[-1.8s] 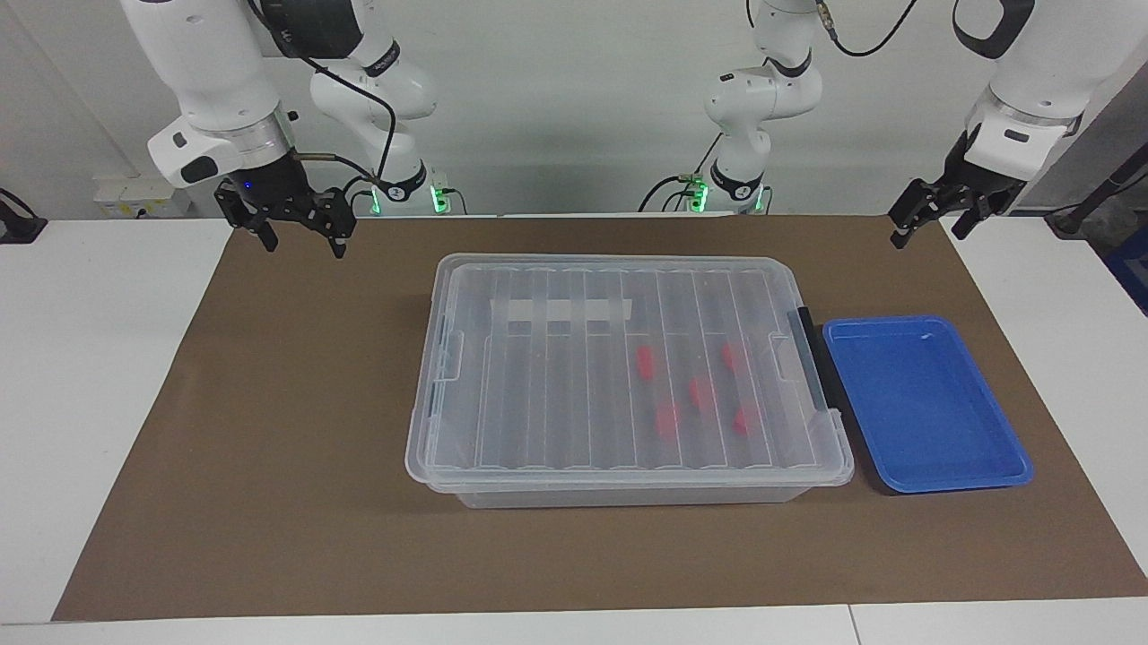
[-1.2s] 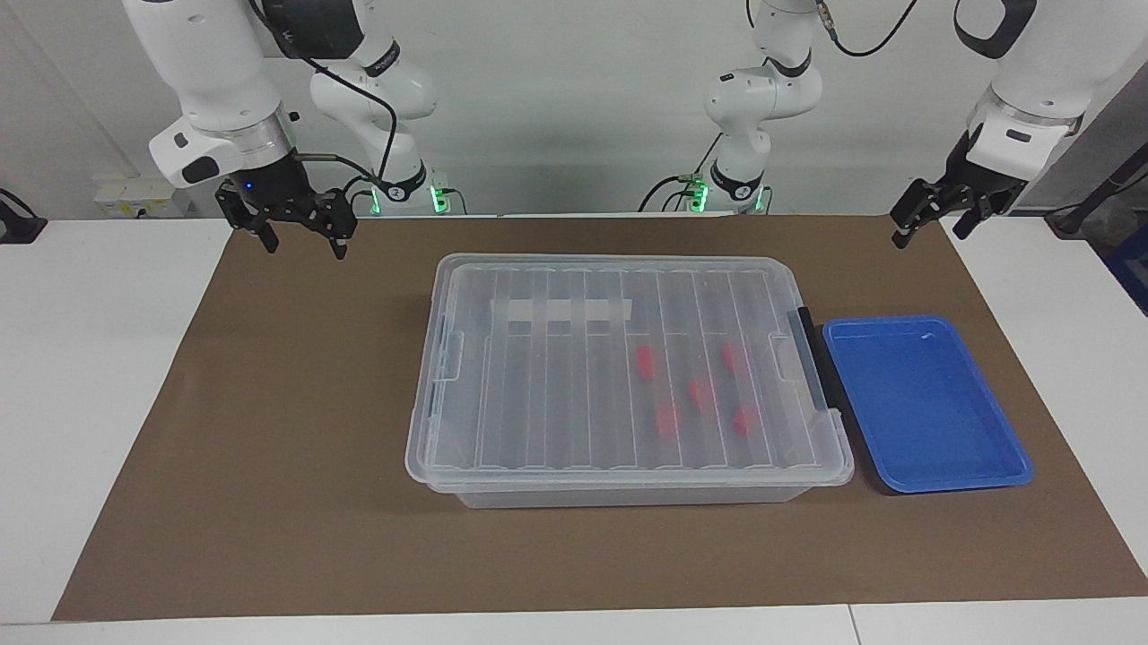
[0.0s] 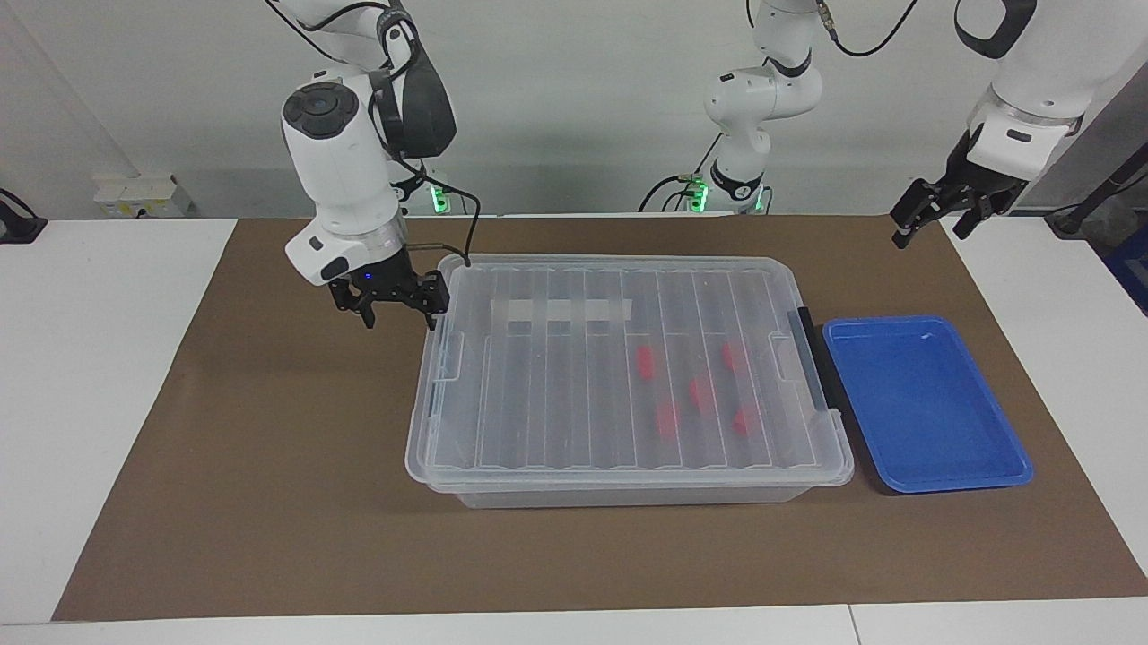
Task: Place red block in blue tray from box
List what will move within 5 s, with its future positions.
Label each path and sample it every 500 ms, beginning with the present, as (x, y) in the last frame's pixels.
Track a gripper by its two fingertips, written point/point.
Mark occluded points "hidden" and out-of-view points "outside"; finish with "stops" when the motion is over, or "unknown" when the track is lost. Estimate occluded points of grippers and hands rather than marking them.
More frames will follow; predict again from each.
clear plastic box lid: (621, 369) (621, 369) (621, 369) (593, 369) (550, 369) (509, 369) (479, 369) stops
robot's left gripper: (903, 243)/(960, 233) (903, 243)/(960, 233) (903, 243)/(960, 233) (903, 243)/(960, 233) (903, 243)/(960, 233) (906, 253)/(956, 238) (807, 293)/(853, 272) (724, 347)/(771, 330) (714, 368)/(759, 352) (684, 399)/(730, 386) (683, 401)/(729, 390)
robot's right gripper: (373, 324)/(430, 326) (381, 330)/(437, 332) (391, 330)/(445, 331) (363, 337)/(418, 335) (314, 342)/(370, 331) (281, 345)/(337, 325) (252, 347)/(307, 321) (246, 343)/(302, 319) (272, 293)/(333, 287) (272, 272)/(334, 278) (247, 251)/(312, 260)

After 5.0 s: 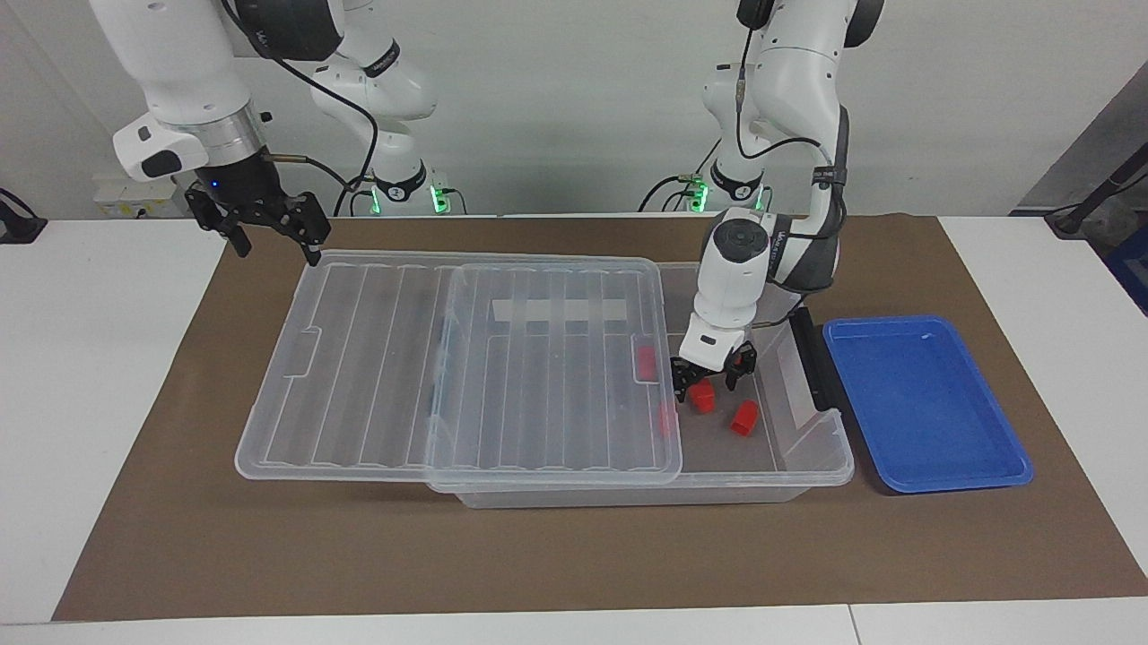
clear plastic box lid: (470, 369) (470, 369) (470, 369) (470, 369) (470, 369) (470, 369) (470, 369) (492, 369) (535, 369) (580, 369) (611, 369)
red block: (701, 394) (701, 395) (707, 396) (789, 349) (870, 303) (931, 274) (973, 265) (979, 280) (967, 321) (943, 359) (927, 377)
robot's left gripper: (683, 401)/(728, 390) (680, 403)/(723, 393) (692, 403)/(709, 399) (722, 370)/(740, 364) (832, 306)/(851, 301) (913, 269)/(933, 267) (963, 259)/(984, 259) (962, 283)/(983, 281) (958, 331)/(977, 328) (927, 360)/(944, 357) (914, 378)/(931, 375)
robot's right gripper: (248, 251)/(313, 260) (254, 248)/(318, 257) (259, 249)/(323, 256) (259, 249)/(322, 256) (261, 287)/(292, 292) (253, 337)/(254, 337) (264, 369)/(264, 369) (284, 370)/(284, 370) (337, 360)/(337, 360) (386, 352)/(386, 352) (416, 345)/(417, 345)

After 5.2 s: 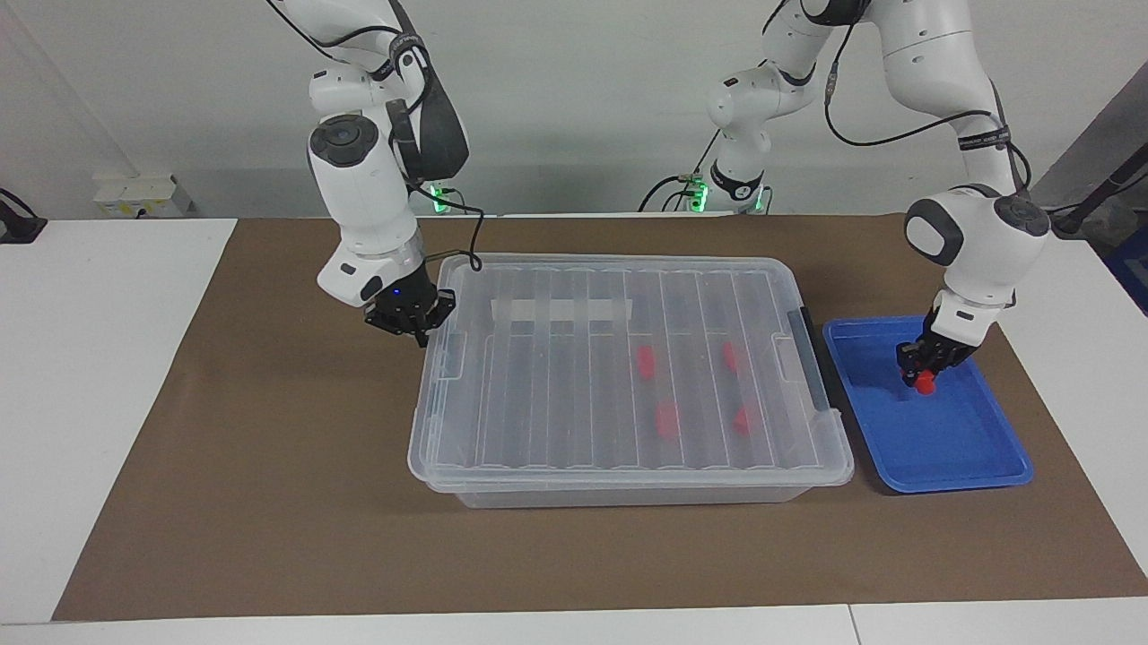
robot's left gripper: (912, 383)/(929, 380) (903, 392)/(919, 389) (896, 392)/(924, 387) (906, 384)/(941, 378) (934, 322)/(975, 317) (951, 245)/(1000, 241) (921, 244)/(982, 241) (913, 240)/(974, 238) (894, 237)/(954, 235) stops
robot's right gripper: (423, 343)/(424, 343) (418, 340)/(418, 339) (360, 318)/(361, 318) (277, 282)/(321, 289) (240, 237)/(303, 248) (242, 238)/(305, 250) (252, 231)/(315, 241) stops

